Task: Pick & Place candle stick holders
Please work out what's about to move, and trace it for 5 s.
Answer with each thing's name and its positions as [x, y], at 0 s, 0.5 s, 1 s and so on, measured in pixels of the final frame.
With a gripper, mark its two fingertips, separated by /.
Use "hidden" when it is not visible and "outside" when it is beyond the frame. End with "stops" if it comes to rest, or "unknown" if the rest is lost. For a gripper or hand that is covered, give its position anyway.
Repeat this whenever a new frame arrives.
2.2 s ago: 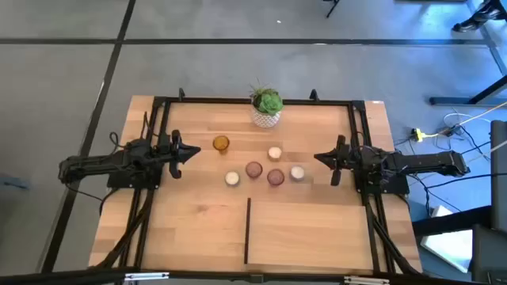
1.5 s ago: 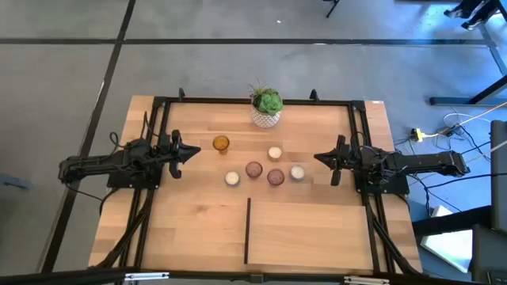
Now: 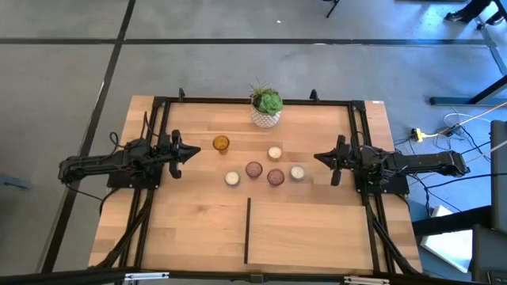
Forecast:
robot's left gripper: [201, 150]/[201, 150] [201, 150]/[201, 150] [196, 140]/[196, 140] [176, 117]/[176, 117] [164, 110]/[164, 110] [165, 104]/[165, 104] [200, 121]/[200, 122] [211, 126]/[210, 127] [212, 130]/[211, 131] stops
robot's right gripper: [314, 156]/[314, 156] [314, 156]/[314, 156] [316, 150]/[316, 150] [340, 130]/[340, 130] [342, 129]/[342, 129] [343, 126]/[343, 126] [327, 137]/[326, 137] [304, 153]/[303, 150] [296, 167]/[303, 162] [303, 167]/[312, 162] [290, 159]/[298, 155]

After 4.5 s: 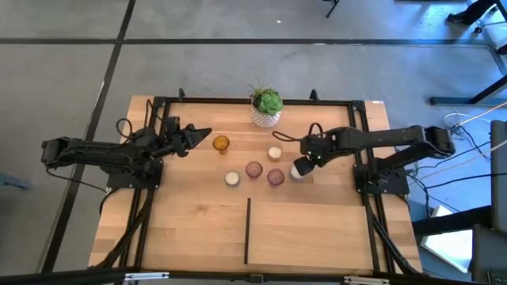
robot's left gripper: [212, 130]/[211, 131] [212, 130]/[212, 131] [214, 132]/[214, 133] [218, 135]/[218, 136] stops
robot's right gripper: [303, 167]/[312, 162] [290, 159]/[298, 155] [281, 153]/[290, 150] [275, 150]/[282, 148] [278, 147]/[285, 145] [278, 156]/[284, 154] [273, 153]/[280, 151] [278, 152]/[284, 150] [277, 151]/[282, 149] [277, 155]/[282, 153] [278, 156]/[280, 155]

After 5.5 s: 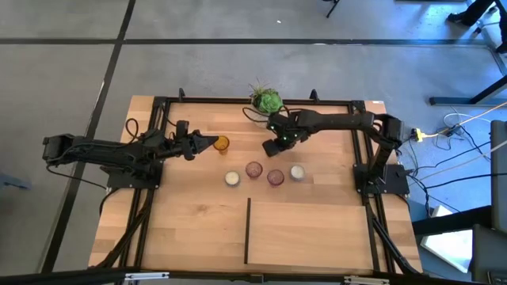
robot's left gripper: [219, 138]/[218, 139] [219, 138]/[218, 139] [220, 140]/[219, 141] [220, 150]/[220, 150] [225, 163]/[225, 163] [238, 176]/[239, 177] [236, 168]/[236, 169] stops
robot's right gripper: [278, 149]/[278, 149] [291, 144]/[291, 144] [302, 180]/[302, 180] [335, 230]/[335, 230] [352, 237]/[352, 237] [356, 236]/[356, 236] [354, 232]/[354, 232] [354, 232]/[354, 232] [355, 230]/[356, 229] [356, 230]/[357, 227] [346, 233]/[350, 224]

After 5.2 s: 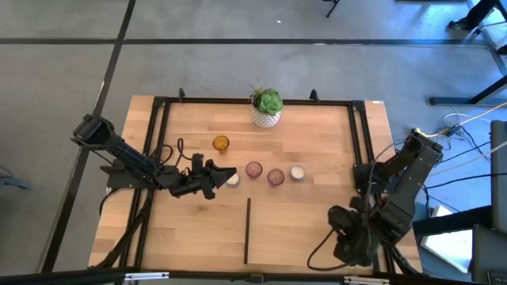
robot's right gripper: [337, 238]/[340, 228] [335, 233]/[338, 223] [334, 234]/[336, 224] [339, 235]/[342, 226] [344, 234]/[348, 225] [319, 222]/[322, 212] [298, 185]/[303, 177] [297, 166]/[303, 159] [302, 163]/[308, 158] [294, 165]/[298, 161] [306, 174]/[310, 171]

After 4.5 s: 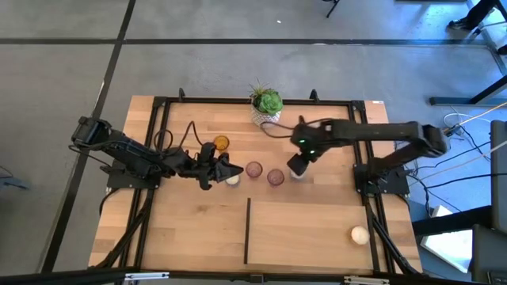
robot's left gripper: [243, 170]/[242, 172] [243, 172]/[242, 173] [244, 172]/[243, 174] [218, 180]/[218, 181] [212, 181]/[213, 185] [215, 177]/[216, 180] [216, 174]/[217, 177] [216, 173]/[217, 176] [231, 175]/[231, 177] [245, 169]/[244, 170] [254, 156]/[253, 157]
robot's right gripper: [294, 165]/[298, 161] [306, 174]/[310, 171] [308, 180]/[316, 177] [307, 179]/[315, 176] [293, 174]/[299, 172] [292, 175]/[298, 172] [284, 176]/[290, 174] [282, 177]/[288, 174] [266, 165]/[270, 163] [257, 145]/[257, 143] [257, 149]/[257, 147]

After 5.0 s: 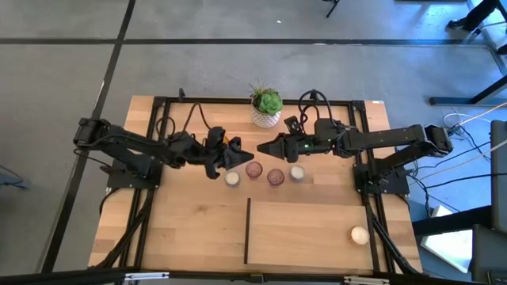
robot's left gripper: [254, 156]/[253, 157] [257, 152]/[257, 153] [255, 161]/[255, 161] [248, 163]/[248, 163] [244, 166]/[244, 166] [244, 168]/[244, 168] stops
robot's right gripper: [257, 149]/[257, 147] [257, 150]/[257, 148] [257, 150]/[257, 148] [257, 156]/[259, 153] [268, 167]/[273, 163] [282, 174]/[290, 171] [280, 179]/[287, 176] [278, 174]/[286, 171] [278, 175]/[284, 173] stops

